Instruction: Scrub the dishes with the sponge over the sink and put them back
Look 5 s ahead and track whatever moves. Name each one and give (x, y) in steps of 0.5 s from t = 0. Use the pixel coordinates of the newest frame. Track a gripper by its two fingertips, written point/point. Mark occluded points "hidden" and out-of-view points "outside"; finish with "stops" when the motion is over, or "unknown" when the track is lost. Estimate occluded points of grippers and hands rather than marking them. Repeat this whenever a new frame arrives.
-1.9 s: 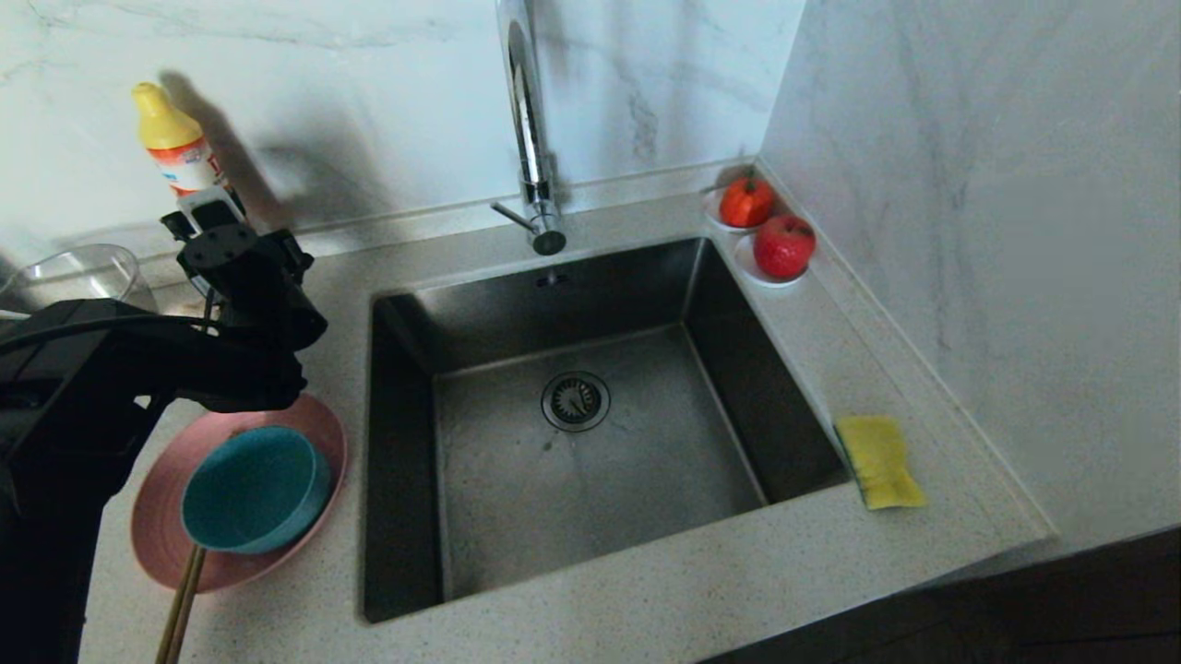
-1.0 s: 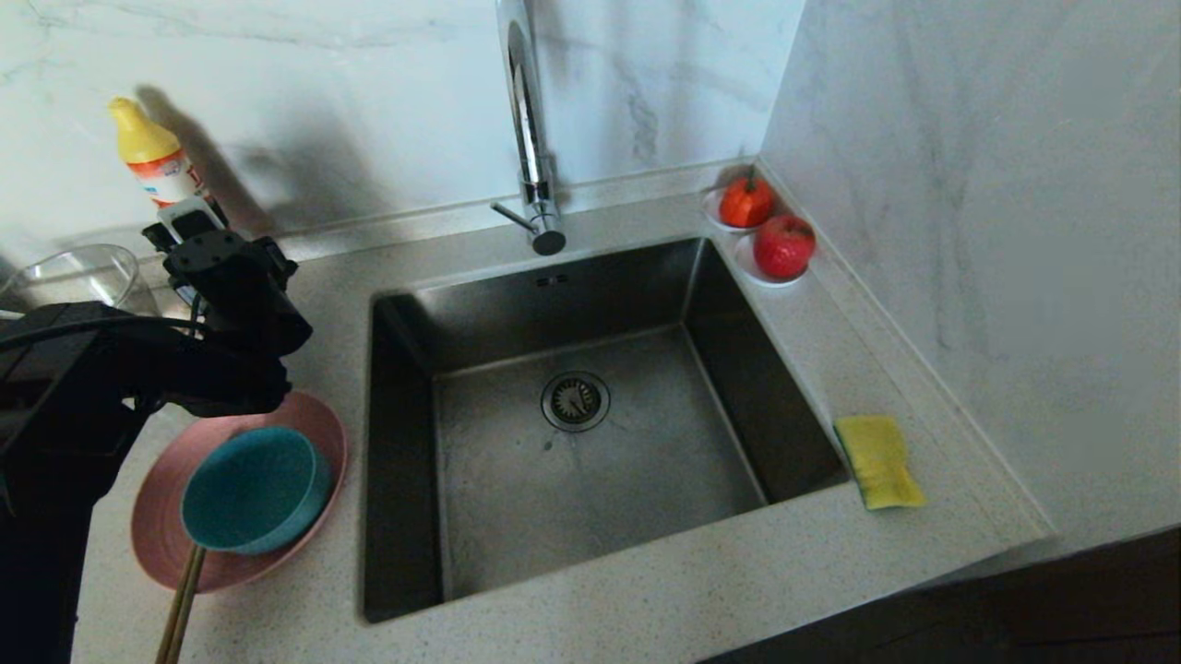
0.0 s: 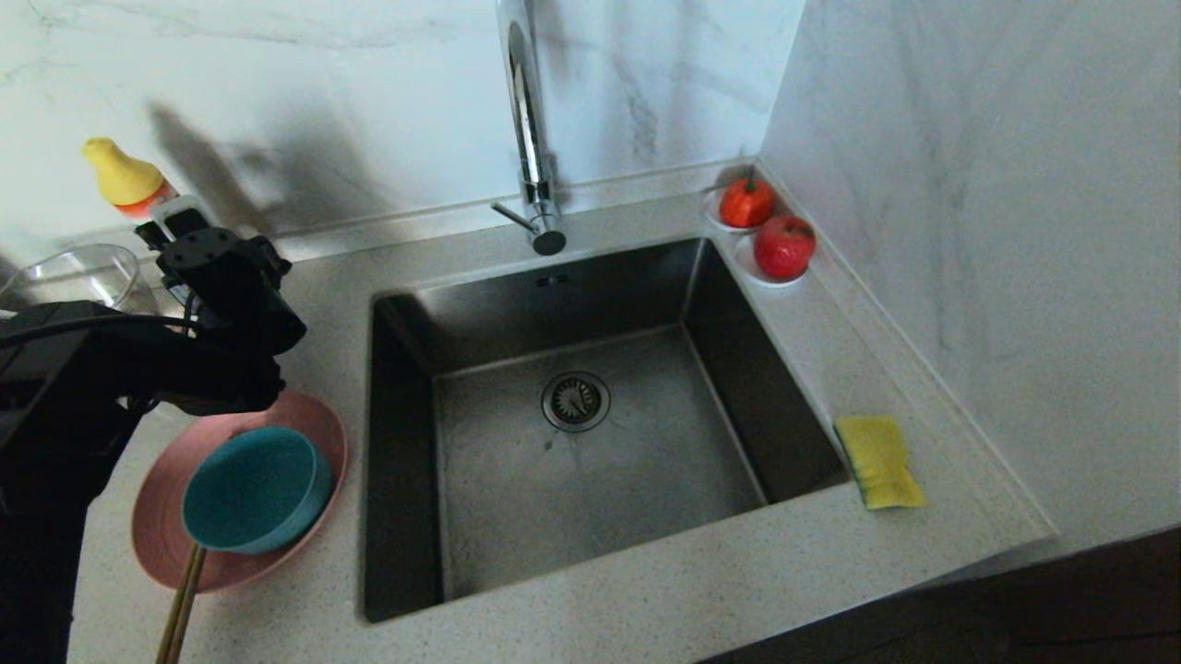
robot's left gripper: (169, 244)/(242, 216) (130, 215)/(221, 180) (51, 136)/(165, 95) outside outside (116, 155)/(119, 155) (339, 222)/(340, 221) (448, 212)/(449, 211) (479, 212)/(479, 211) (486, 193)/(486, 192) (493, 194)/(494, 193)

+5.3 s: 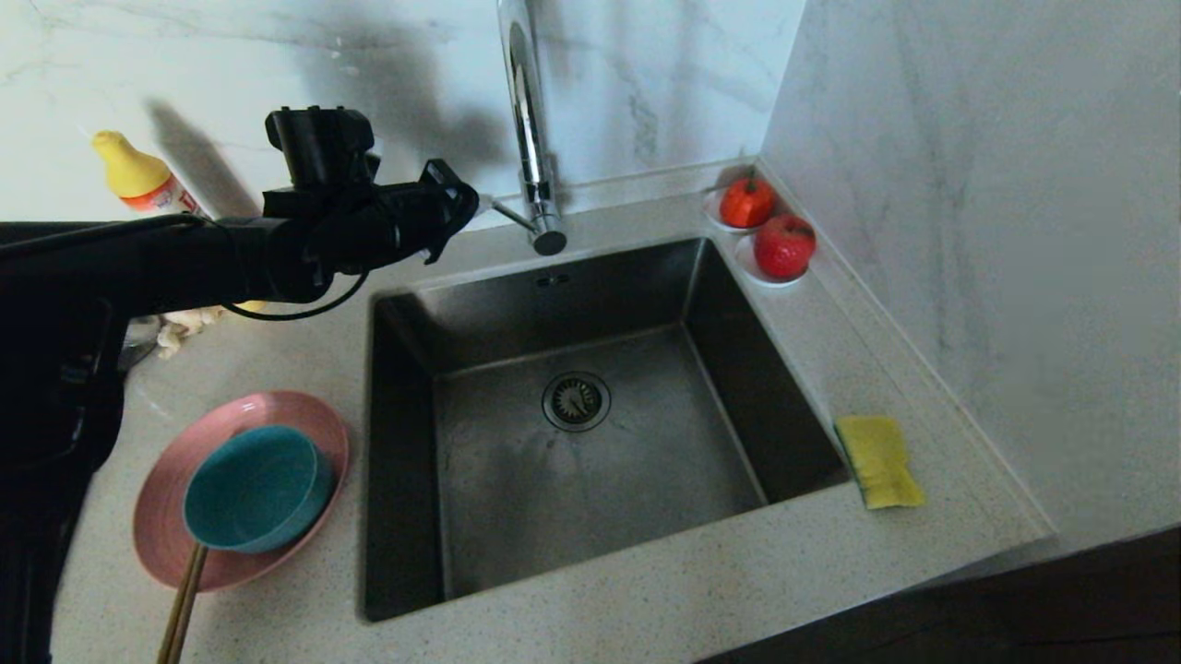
robot's left gripper: (499, 193)/(499, 192) (505, 187)/(506, 186) (503, 181)/(503, 180) (505, 184)/(506, 183) (511, 189)/(512, 189) (518, 197)/(519, 196) (488, 161)/(489, 160) (392, 87)/(393, 86) (66, 6)/(68, 5) outside outside

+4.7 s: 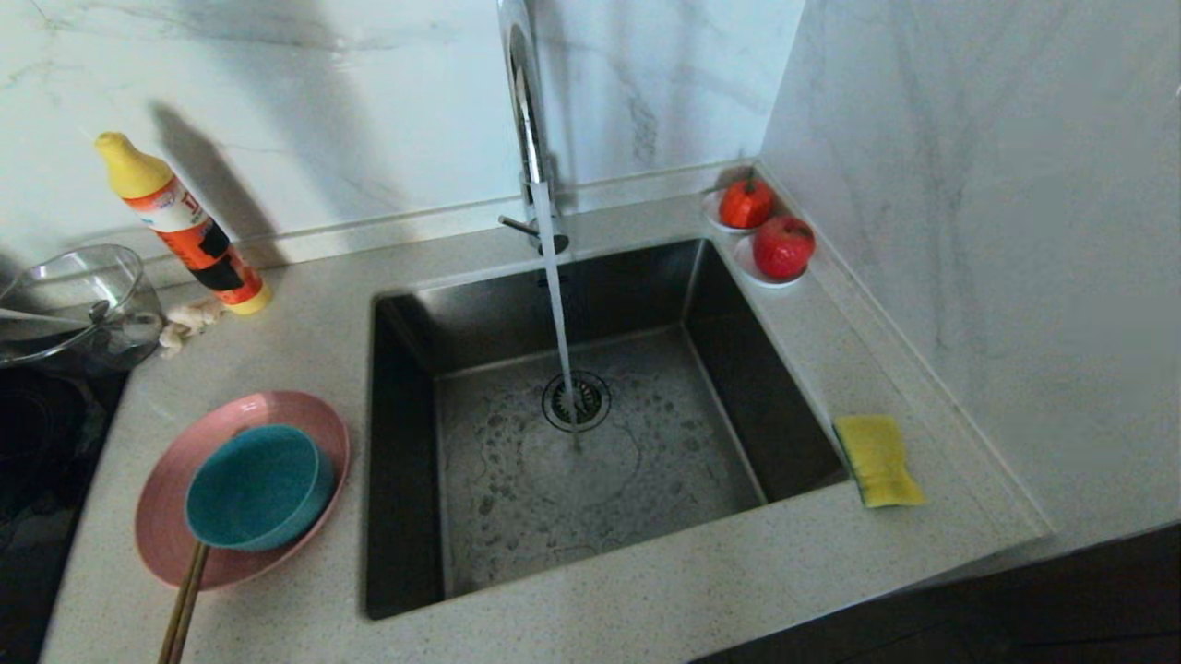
robot's left gripper: outside outside (22, 661)/(40, 656) outside outside outside outside outside/(251, 651) outside/(266, 620) outside/(270, 604) (151, 654)/(276, 578)

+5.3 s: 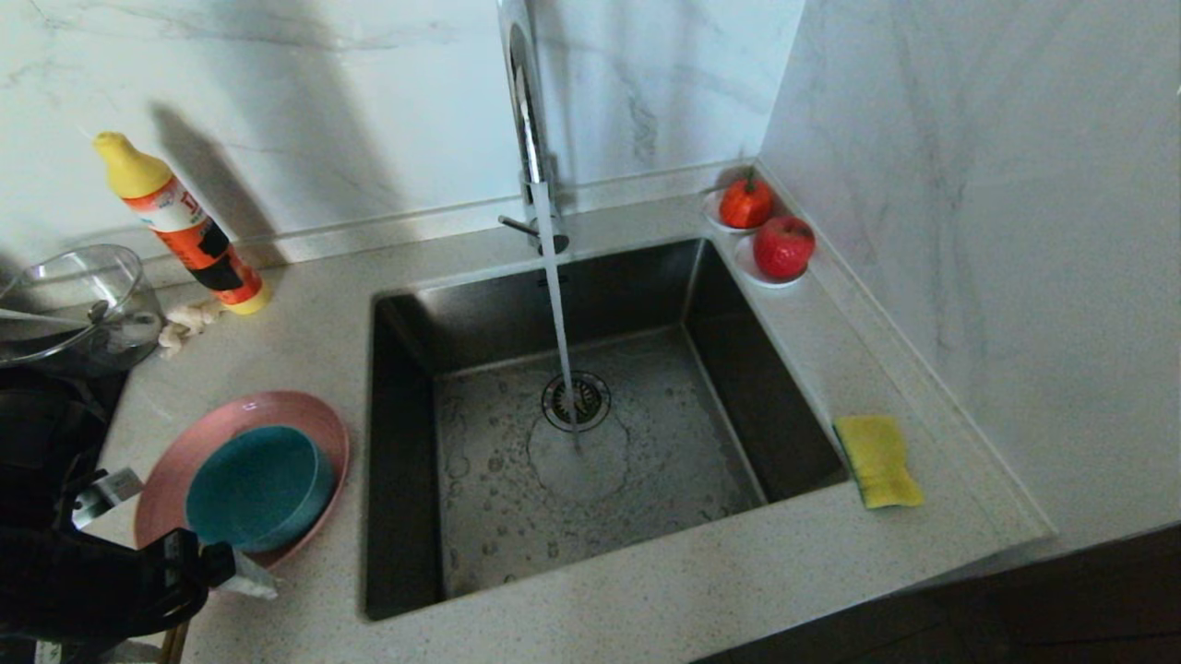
pair of wooden chopsticks: (199, 553) (199, 553) (199, 553) (210, 558) (207, 552) (176, 536) (124, 537) (30, 398) (119, 253) (279, 247) (405, 319)
robot's left gripper: (155, 647)/(278, 573) (158, 643)/(280, 570) (166, 632)/(281, 563) (211, 604)/(247, 583) (226, 594)/(229, 593) (201, 582)/(203, 580) (150, 583)/(153, 582) (77, 453)/(80, 451) (179, 310)/(180, 309) (328, 335)/(329, 335) (426, 406)/(427, 406)

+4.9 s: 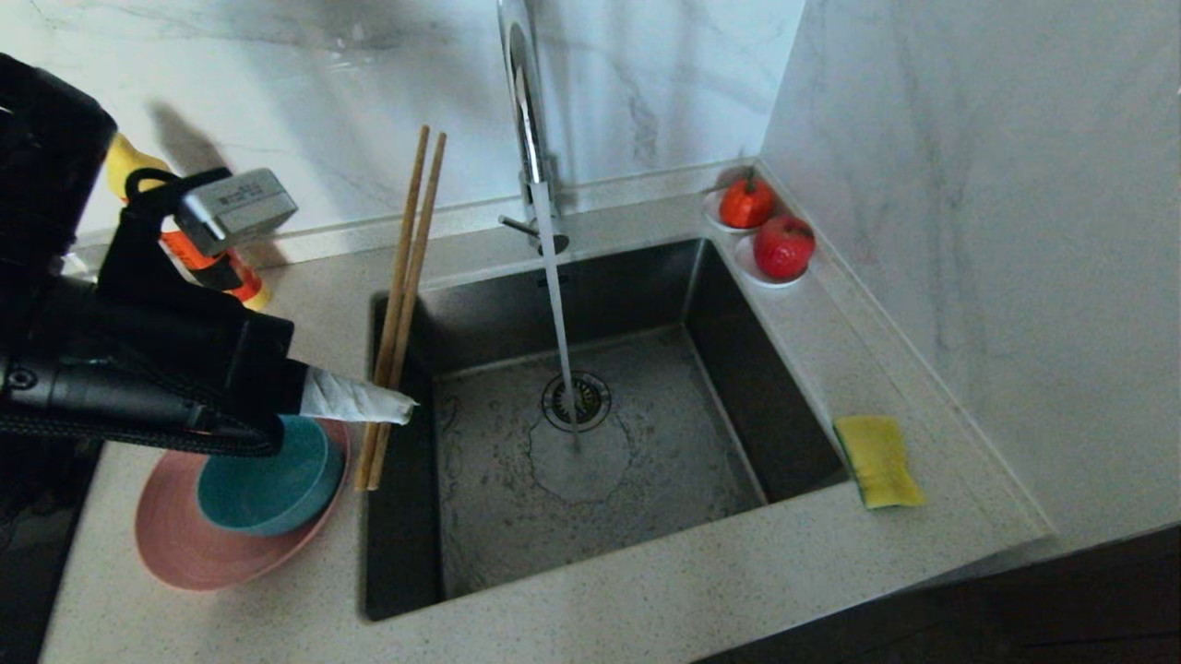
pair of wooden chopsticks: (399, 312) (445, 370) (489, 419) (512, 405) (525, 376) (529, 376) (534, 375) (537, 374) (539, 371) (482, 383) (418, 414)
robot's left gripper: (418, 395)/(420, 395) (450, 479)/(452, 479) (489, 486)/(491, 487) (511, 474)/(512, 475) (537, 432)/(539, 433) (557, 427)/(558, 427) (555, 427)/(556, 427) (549, 426)/(551, 427) (550, 427)/(552, 427) (516, 439)/(518, 439) (409, 480)/(412, 480)

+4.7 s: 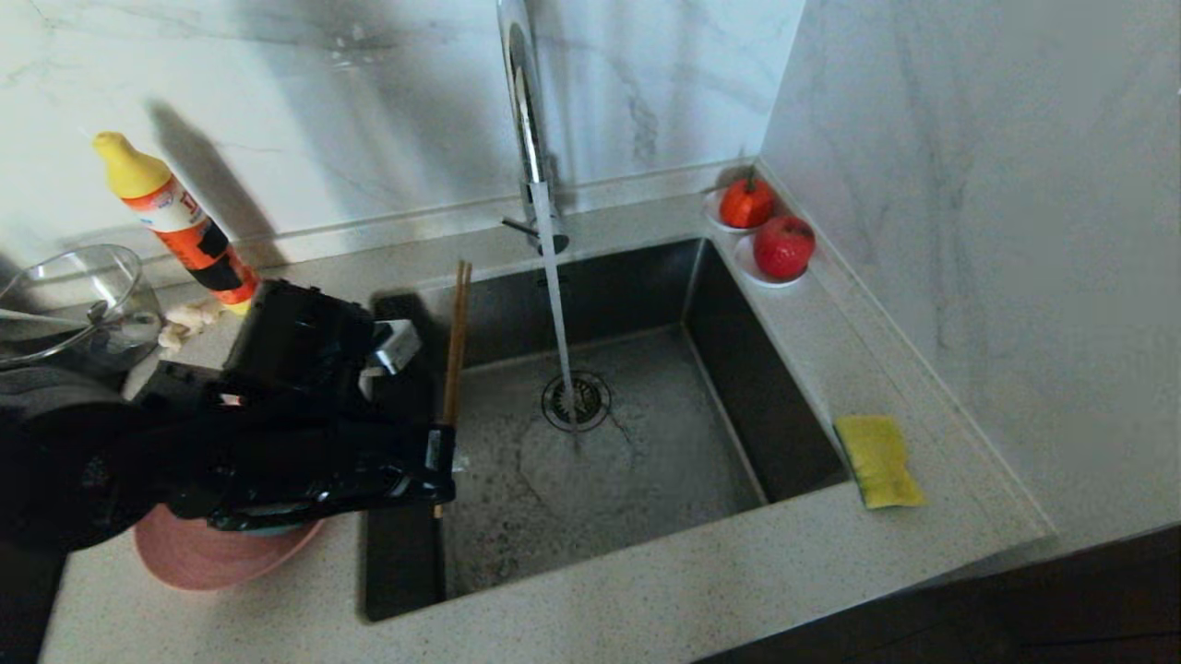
pair of wooden chopsticks: (452, 389) (387, 436) (308, 415) (200, 289) (7, 188) hidden hidden hidden hidden hidden (2, 249)
robot's left gripper: (466, 450)/(468, 450) (381, 514)/(383, 513) (365, 492)/(367, 491) (270, 368)/(272, 367) (27, 174)/(31, 172) outside outside outside outside outside outside

